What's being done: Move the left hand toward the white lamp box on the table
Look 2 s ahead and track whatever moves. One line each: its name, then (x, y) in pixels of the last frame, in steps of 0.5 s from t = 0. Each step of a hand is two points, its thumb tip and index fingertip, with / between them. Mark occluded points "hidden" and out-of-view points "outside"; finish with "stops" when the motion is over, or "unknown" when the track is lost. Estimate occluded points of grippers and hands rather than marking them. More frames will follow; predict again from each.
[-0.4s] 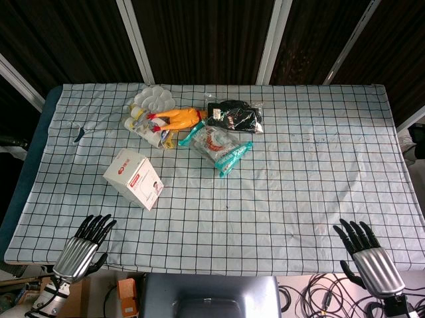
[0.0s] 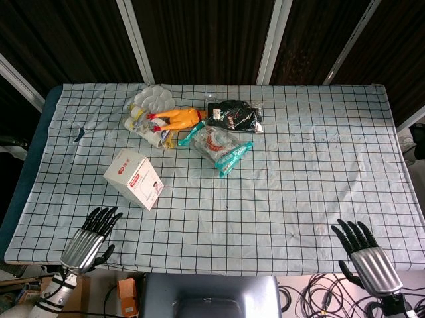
left robot hand: (113, 246)/(122, 213) (127, 223)/(135, 195) (127, 223)/(136, 197) (124, 229)/(133, 202) (96, 257)/(102, 224)

